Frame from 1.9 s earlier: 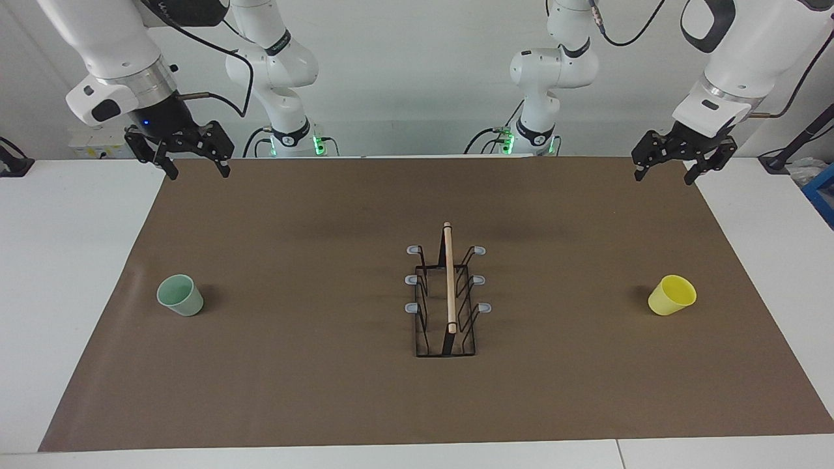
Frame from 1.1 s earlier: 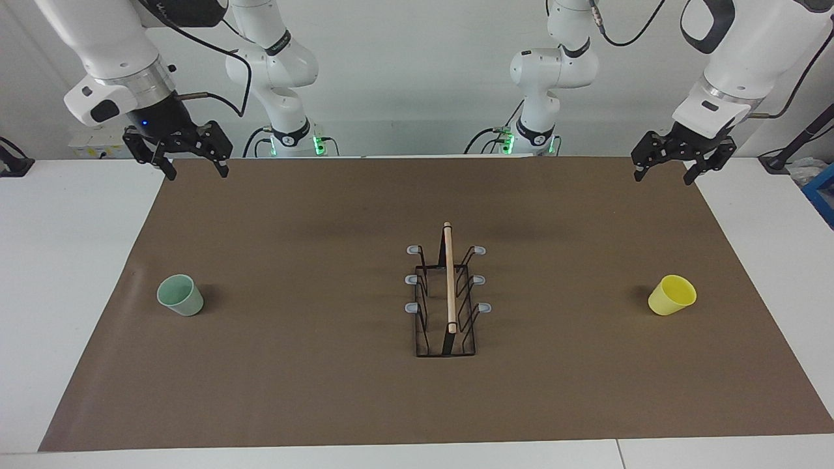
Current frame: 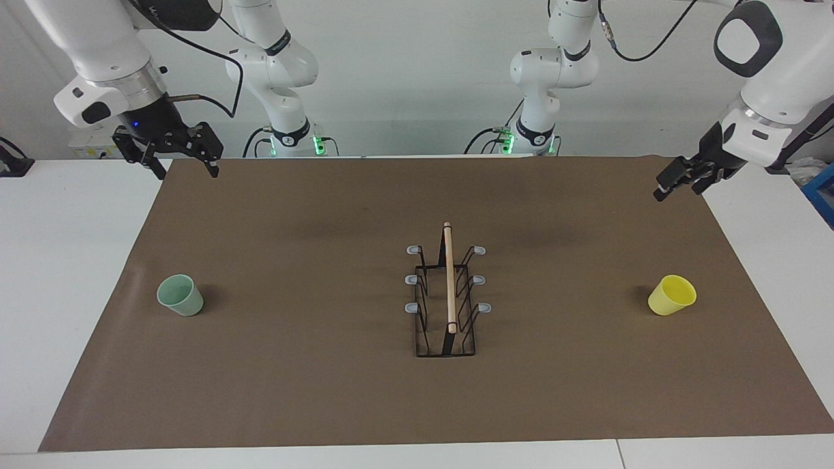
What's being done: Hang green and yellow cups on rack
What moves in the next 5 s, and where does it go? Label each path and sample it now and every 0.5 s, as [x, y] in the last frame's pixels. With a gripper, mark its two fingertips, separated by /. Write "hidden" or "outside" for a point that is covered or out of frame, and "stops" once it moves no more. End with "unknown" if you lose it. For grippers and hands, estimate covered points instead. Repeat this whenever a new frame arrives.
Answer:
robot's left gripper: [662, 198]/[697, 191] [673, 232]/[688, 211] [696, 270]/[694, 239] [713, 300]/[698, 266] [723, 309]/[703, 275] [716, 311]/[694, 278] [711, 310]/[688, 278] [691, 312]/[669, 281] [682, 309]/[660, 279] [669, 319]/[647, 290] [664, 318]/[647, 297]
robot's right gripper: [164, 176]/[213, 174] [159, 177]/[210, 176] [170, 206]/[219, 202] [182, 235]/[227, 221] [174, 252]/[201, 221] [180, 262]/[191, 227] [187, 281]/[191, 246] [199, 297]/[203, 263] [202, 307]/[205, 274] [202, 314]/[205, 282] [195, 314]/[197, 283]

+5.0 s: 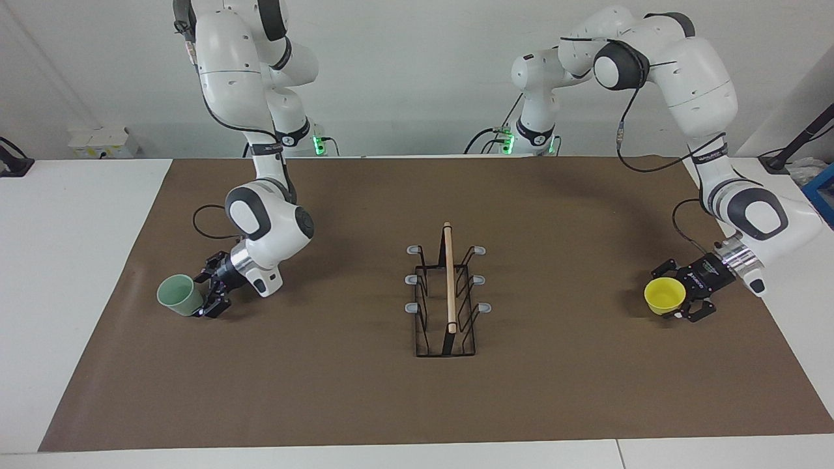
green cup: [181, 296] [181, 296] [180, 295] [178, 293] [176, 292] [177, 292] [176, 288] [191, 277] [227, 263] [274, 245] [307, 231]
yellow cup: [665, 296] [674, 296] [692, 290] [677, 272] [655, 252] [603, 253] [547, 262] [510, 262] [501, 256] [490, 252] [481, 246]
robot's left gripper: [665, 318]/[647, 296] [675, 319]/[657, 299] [699, 317]/[679, 298] [694, 295]/[683, 276] [660, 276]/[663, 260] [606, 269]/[623, 256] [531, 283]/[553, 278] [497, 274]/[520, 275] [492, 269]/[515, 273] [482, 265]/[505, 270] [465, 257]/[487, 262]
robot's right gripper: [194, 315]/[196, 283] [193, 314]/[194, 284] [187, 314]/[186, 284] [183, 315]/[182, 285] [180, 313]/[180, 292] [182, 313]/[181, 292] [181, 309]/[183, 288] [197, 297]/[204, 276] [234, 284]/[246, 263] [281, 267]/[297, 246] [305, 253]/[322, 229]

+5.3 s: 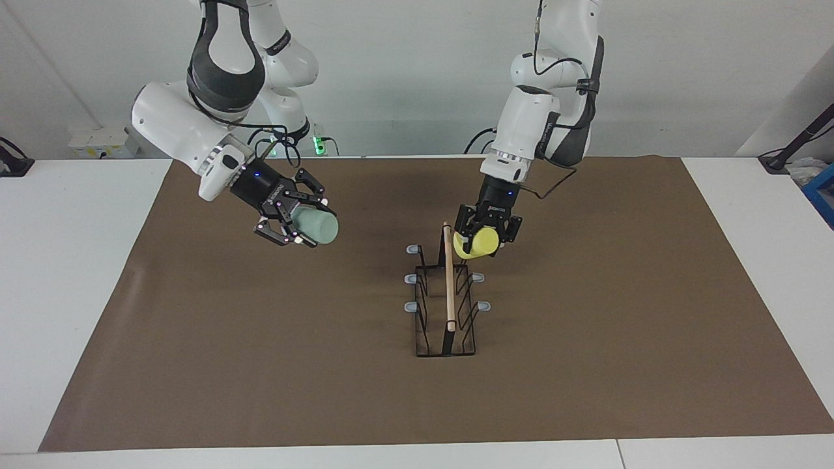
green cup: [315, 225] [326, 214] [367, 212] [406, 214] [411, 231] [415, 239] [420, 238] [427, 239] [428, 245] stops
robot's left gripper: [467, 254]/[490, 257] [470, 250]/[497, 250] [472, 247]/[507, 244] [519, 243]/[558, 239] [582, 234]/[625, 232] [640, 213]/[685, 213] [644, 185]/[692, 188] [636, 170]/[683, 173] [624, 169]/[671, 173] stops
robot's right gripper: [316, 245]/[334, 219] [329, 234]/[347, 206] [363, 228]/[380, 199] [405, 230]/[422, 205] [412, 246]/[429, 222] [416, 255]/[433, 232] [420, 253]/[438, 229] [425, 255]/[443, 230] stops

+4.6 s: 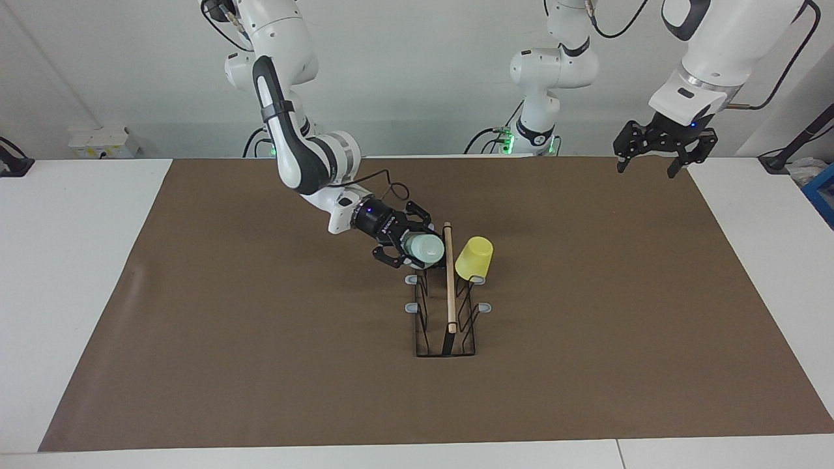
robot's right gripper: [425, 265]/[441, 241] [426, 259]/[441, 235] [421, 255]/[436, 233] [422, 254]/[436, 231] [422, 257]/[436, 234] [413, 263]/[433, 232] [409, 269]/[430, 238] [406, 274]/[428, 244] [408, 272]/[431, 243] [412, 261]/[437, 232] [396, 257]/[426, 231]

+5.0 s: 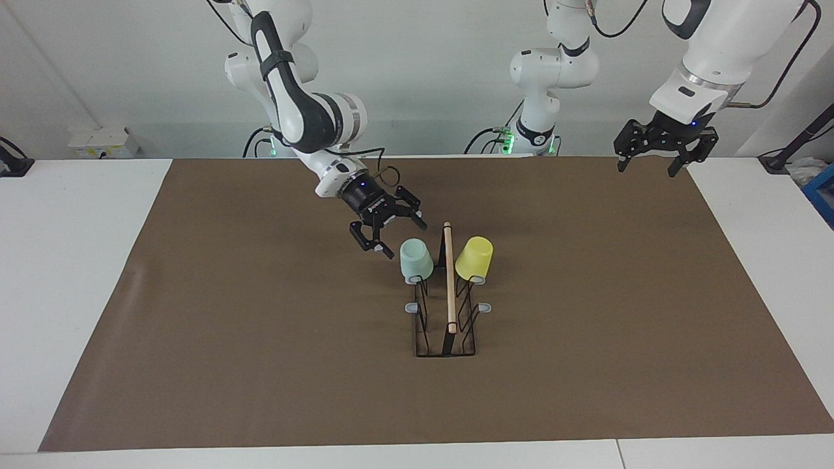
robot's right gripper: [395, 256]/[425, 230] [386, 254]/[416, 230] [356, 264]/[384, 246] [350, 267]/[378, 248] [362, 267]/[392, 239] [333, 267]/[360, 234] [279, 249]/[310, 220] [234, 224]/[273, 209] [208, 189]/[252, 178] [196, 158]/[243, 149] [190, 139]/[237, 129]

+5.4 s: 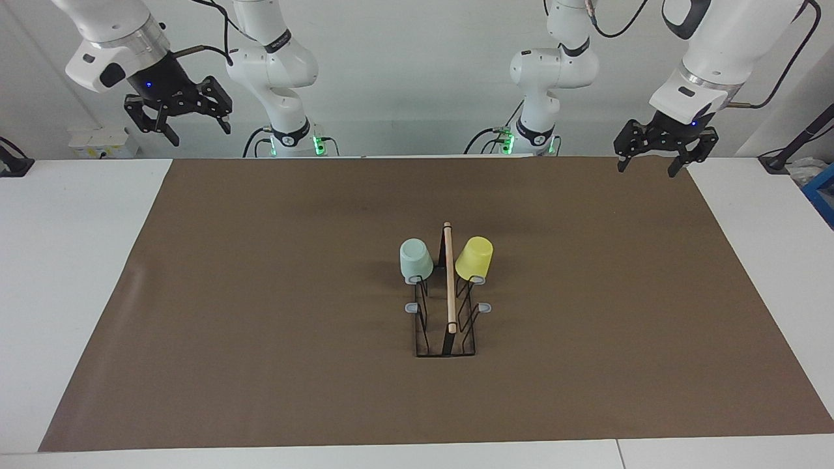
robot's right gripper: [179, 142]/[226, 131] [182, 160]/[230, 152] [174, 171]/[223, 165] [174, 179]/[222, 174] [173, 181]/[222, 176] [186, 186]/[235, 179] stops

